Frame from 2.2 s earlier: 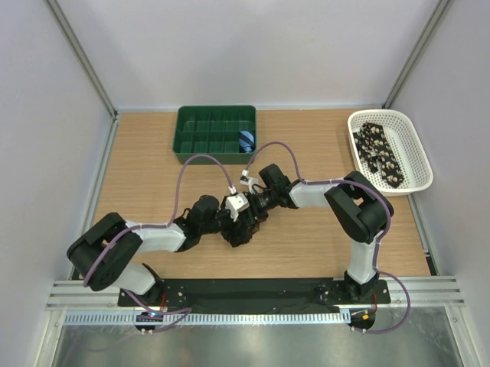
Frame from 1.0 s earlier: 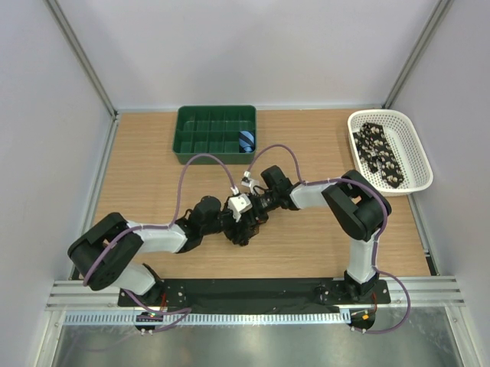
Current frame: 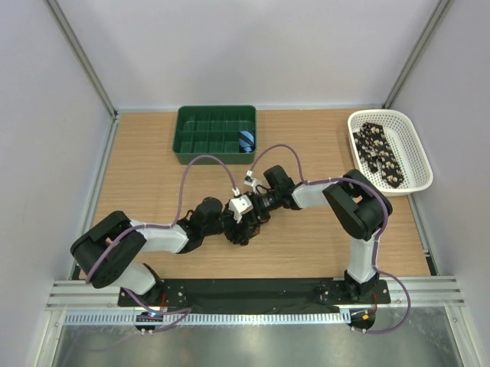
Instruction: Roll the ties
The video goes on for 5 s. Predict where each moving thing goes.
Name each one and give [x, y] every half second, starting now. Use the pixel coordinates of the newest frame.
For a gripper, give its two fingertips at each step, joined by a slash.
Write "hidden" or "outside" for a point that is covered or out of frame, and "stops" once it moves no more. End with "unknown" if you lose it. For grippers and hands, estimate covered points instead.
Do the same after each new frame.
robot's right gripper: [238, 229]/[243, 229] [245, 220]/[253, 221] [269, 218]/[278, 215] [248, 274]/[254, 263] [228, 261]/[230, 252] [233, 251]/[232, 239] [237, 245]/[234, 232] [235, 247]/[231, 234] [233, 245]/[229, 231] [234, 243]/[231, 228] [234, 243]/[232, 228]

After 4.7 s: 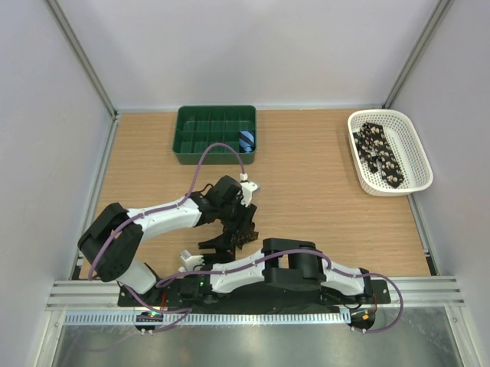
robot's left gripper: [240, 224]/[250, 231] [241, 224]/[251, 231] [242, 226]/[251, 232] [240, 225]/[249, 231] [243, 223]/[252, 229] [249, 224]/[257, 229] [250, 225]/[257, 230] stops
robot's right gripper: [234, 243]/[231, 229] [235, 243]/[232, 228] [238, 239]/[237, 225] [242, 234]/[240, 224] [241, 234]/[241, 220] [245, 247]/[242, 230] [249, 257]/[255, 235] [269, 217]/[286, 207] [262, 212]/[275, 215] [253, 213]/[266, 220] [252, 225]/[267, 230]

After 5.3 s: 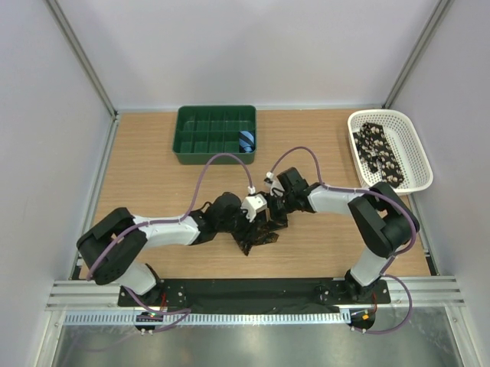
brown patterned tie: [254, 236] [252, 221] [250, 207] [249, 193] [252, 183] [252, 179] [251, 177] [250, 176] [248, 177] [247, 174] [248, 172]
robot's left gripper: [252, 228]/[258, 236] [251, 227]/[258, 238] [240, 210]/[256, 230] [204, 193]/[231, 195] [218, 189]/[235, 181] [232, 187]/[245, 178] [238, 187]/[250, 179] [239, 181]/[247, 174] [241, 177]/[244, 171] [241, 172]/[242, 168] [242, 170]/[243, 167]
robot's right gripper: [250, 228]/[263, 231] [251, 231]/[260, 232] [248, 218]/[256, 221] [251, 189]/[259, 192] [255, 182]/[264, 183] [256, 178]/[264, 178] [253, 177]/[260, 178] [250, 178]/[256, 179] [247, 175]/[251, 177] [246, 172]/[249, 175] [246, 170]/[249, 173]

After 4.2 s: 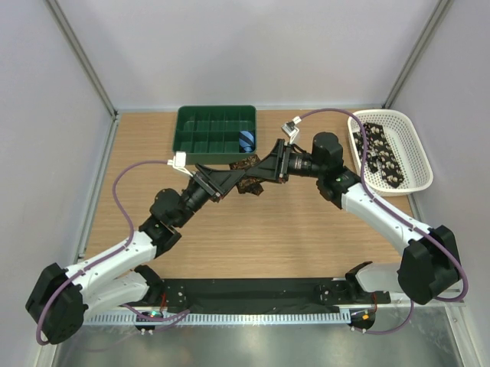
brown patterned tie: [247, 175] [248, 173] [248, 171] [247, 176] [247, 177] [247, 183] [246, 190] [248, 199] [255, 211] [254, 210] [248, 194]
robot's left gripper: [240, 175]/[243, 170] [241, 171]/[242, 168] [243, 168]/[243, 166] [242, 174]/[243, 172] [242, 175]/[243, 172] [243, 175]/[244, 170] [246, 176]/[247, 172] [249, 183]/[249, 178] [256, 203]/[257, 194] [254, 201]/[255, 189] [240, 190]/[242, 184]
robot's right gripper: [247, 174]/[250, 176] [246, 171]/[249, 174] [246, 169]/[249, 172] [247, 176]/[251, 178] [247, 178]/[251, 180] [244, 183]/[247, 185] [241, 189]/[245, 190] [243, 193]/[248, 197] [253, 209]/[259, 214] [252, 202]/[257, 208] [253, 191]/[257, 195]

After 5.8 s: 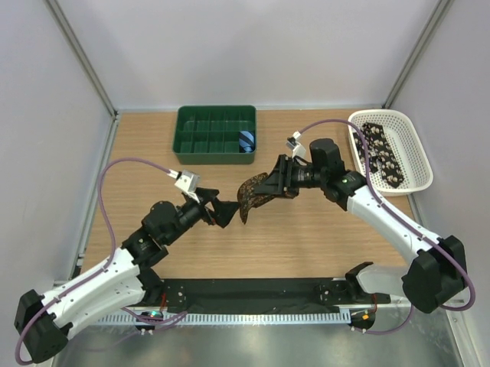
brown patterned tie: [254, 193] [261, 203] [260, 205] [259, 207] [257, 209] [257, 210] [256, 211] [256, 214] [256, 215] [255, 217] [253, 218]
robot's left gripper: [219, 191]/[240, 202] [244, 194]/[257, 219] [257, 188]/[268, 215] [264, 191]/[273, 220] [263, 189]/[273, 217] [268, 201]/[271, 212] [268, 204]/[271, 215] [267, 208]/[269, 219] [266, 210]/[268, 221] stops
robot's right gripper: [256, 191]/[262, 194] [262, 201]/[269, 203] [262, 205]/[269, 205] [260, 206]/[267, 205] [257, 208]/[265, 207] [257, 206]/[264, 205] [257, 207]/[264, 207] [257, 206]/[268, 206] [258, 205]/[268, 206] [258, 208]/[267, 209] [257, 212]/[264, 213]

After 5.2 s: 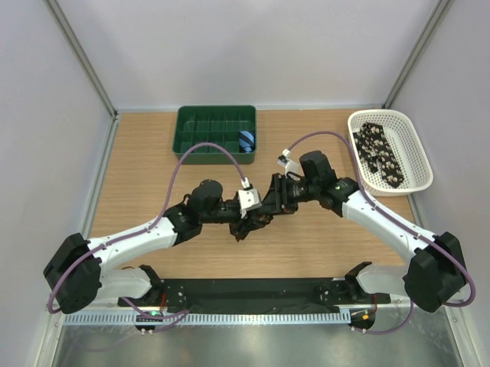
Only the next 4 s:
brown patterned tie: [252, 219] [250, 218] [249, 218] [248, 218] [249, 218] [252, 213] [252, 207] [252, 201] [252, 195]
robot's left gripper: [263, 214]/[265, 224] [261, 213]/[264, 224] [262, 213]/[264, 223] [261, 212]/[263, 224] [262, 204]/[267, 225] [241, 179]/[260, 199] [229, 196]/[244, 189] [234, 200]/[243, 189] [239, 198]/[244, 189]
robot's right gripper: [256, 213]/[262, 214] [253, 214]/[261, 216] [253, 214]/[259, 216] [253, 213]/[258, 216] [253, 214]/[258, 217] [255, 210]/[261, 213] [254, 202]/[260, 205] [253, 199]/[259, 201] [250, 194]/[255, 197]

